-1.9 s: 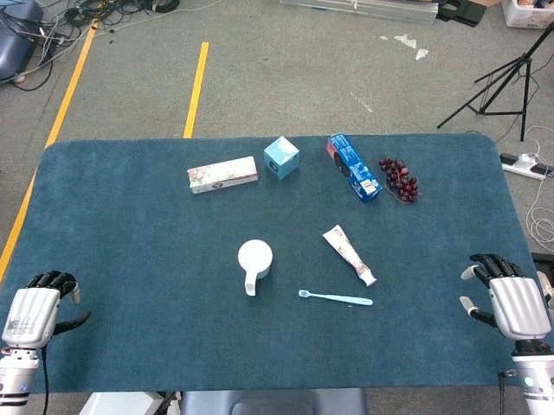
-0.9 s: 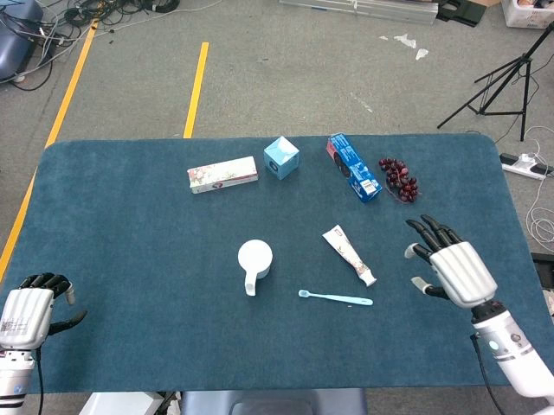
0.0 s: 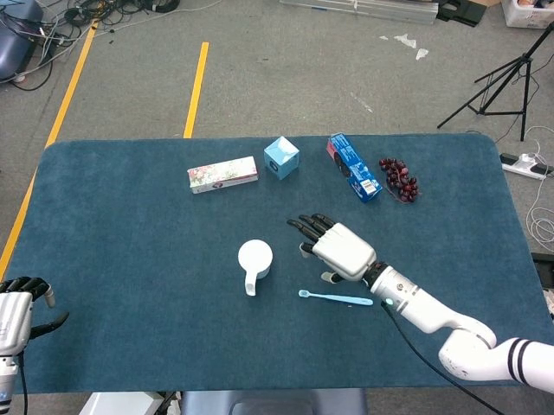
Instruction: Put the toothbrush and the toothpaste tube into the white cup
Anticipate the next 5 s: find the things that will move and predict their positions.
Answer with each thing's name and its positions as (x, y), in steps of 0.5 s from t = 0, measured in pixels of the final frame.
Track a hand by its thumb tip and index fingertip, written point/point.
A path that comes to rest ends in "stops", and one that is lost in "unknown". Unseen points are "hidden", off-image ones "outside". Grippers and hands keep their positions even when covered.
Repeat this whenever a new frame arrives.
white cup with handle: (255, 263) (255, 263) (255, 263) (255, 263) (254, 262) (258, 262) (263, 262) (271, 275) (289, 302) (296, 322) (310, 328)
left robot hand: (68, 313)/(52, 306) (62, 314)/(45, 308) (59, 313)/(41, 307) (56, 313)/(38, 306) (57, 313)/(38, 307) (58, 313)/(39, 307) stops
right robot hand: (323, 276)/(305, 256) (295, 279)/(271, 256) (281, 276)/(258, 254) (268, 272)/(251, 254) (264, 270)/(255, 260) (267, 270)/(262, 264) (273, 272)/(267, 265) (284, 286)/(277, 279) (304, 315)/(297, 307) (310, 334)/(303, 326) (324, 340)/(317, 333)

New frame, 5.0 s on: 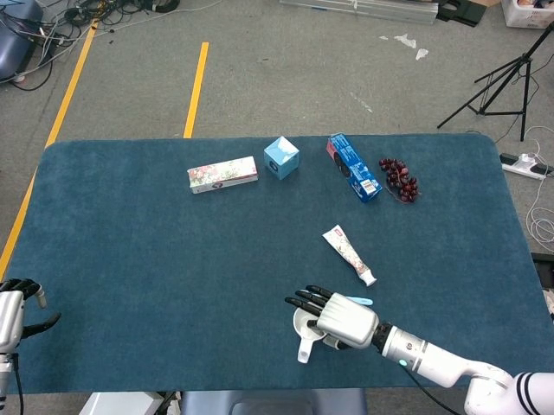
white cup with handle: (310, 328) (317, 328) stops
left robot hand: (61, 313)/(43, 307) (61, 314)/(43, 307) (61, 314)/(43, 307) (60, 313)/(43, 307) (59, 313)/(41, 307) (57, 312)/(37, 310) (56, 312)/(33, 314) stops
right robot hand: (324, 340)/(317, 333) (333, 343)/(317, 329) (341, 332)/(320, 311) (351, 305)/(335, 280) (357, 297)/(347, 273) (352, 303)/(341, 283) (349, 307)/(339, 289) (347, 307)/(338, 292) (344, 304)/(338, 294) stops

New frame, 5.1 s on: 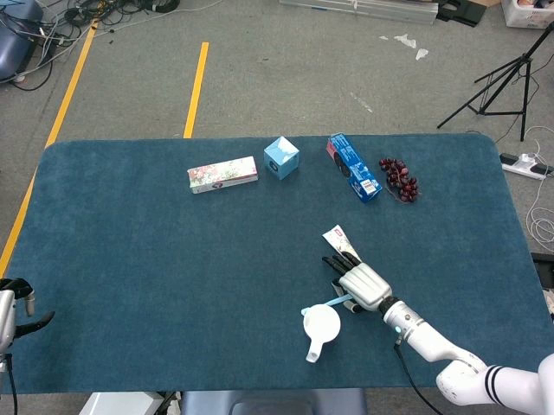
light blue toothbrush: (336, 302) (335, 296) (336, 287) (348, 278) (358, 284) (358, 301) (355, 304) (346, 304) (336, 306) (330, 310) (327, 314)
right robot hand: (344, 303)/(341, 296) (343, 298)/(340, 291) (344, 289)/(341, 281) (360, 280)/(356, 272) (371, 285)/(365, 278) (370, 301)/(364, 293) (362, 304)/(356, 297) (348, 307)/(342, 300) (338, 309)/(332, 302) (332, 312)/(323, 304) (327, 315)/(303, 303)

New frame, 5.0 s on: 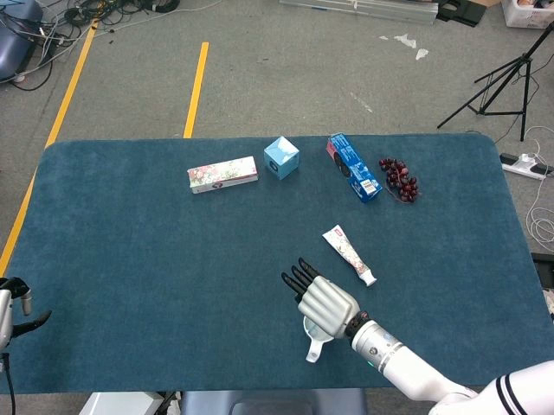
white floral toothpaste tube: (349, 254) (349, 254) (349, 254) (349, 254) (349, 254) (349, 254) (345, 257) (334, 259) stops
right robot hand: (327, 315)/(303, 303) (343, 292)/(316, 268) (395, 270)/(376, 239) (418, 283)/(400, 251) (413, 279)/(396, 260) (394, 275)/(377, 265) (373, 284)/(356, 278) (356, 284)/(338, 278) (372, 271)/(357, 272) (364, 272)/(351, 256) (350, 278)/(332, 264)

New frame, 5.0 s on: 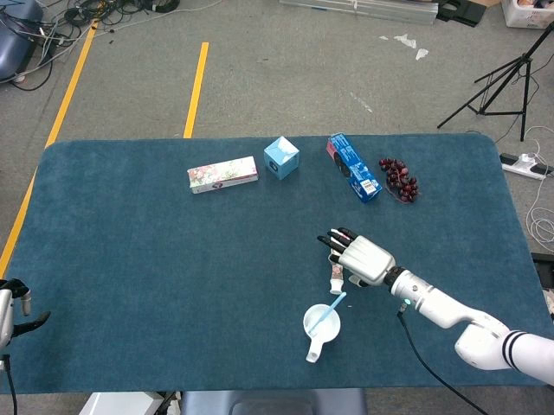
white floral toothpaste tube: (338, 260) (338, 260) (338, 260) (338, 260) (338, 260) (338, 260) (345, 259) (345, 253) (349, 243) (346, 239) (336, 250)
left robot hand: (50, 311)/(26, 315) (46, 309)/(23, 312) (42, 309)/(20, 311) (39, 309)/(16, 311) (37, 308)/(14, 311) (36, 308)/(12, 311) (36, 307)/(12, 310) (38, 306)/(14, 309) (41, 307)/(17, 310) (43, 308)/(19, 310) (45, 308)/(21, 311)
right robot hand: (350, 278)/(332, 264) (354, 270)/(330, 253) (352, 269)/(324, 252) (346, 273)/(318, 258) (343, 275)/(320, 264) (341, 275)/(329, 269) (343, 274)/(332, 268) (348, 264)/(337, 255) (353, 253)/(347, 242) (351, 248)/(348, 236) (341, 259)/(338, 246)

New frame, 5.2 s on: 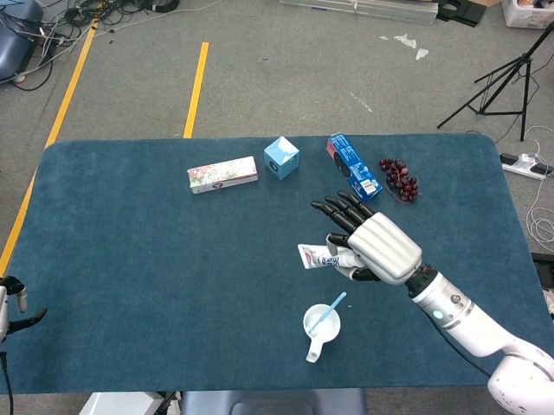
white floral toothpaste tube: (332, 257) (322, 274) (321, 291) (332, 306) (337, 313) (335, 315) (333, 315) (333, 316) (330, 320) stops
right robot hand: (337, 266)/(333, 253) (327, 285)/(323, 272) (326, 300)/(320, 287) (337, 313)/(330, 299) (340, 320)/(334, 307) (338, 321)/(332, 308) (336, 321)/(329, 308) (338, 322)/(329, 309) (340, 326)/(324, 313) stops

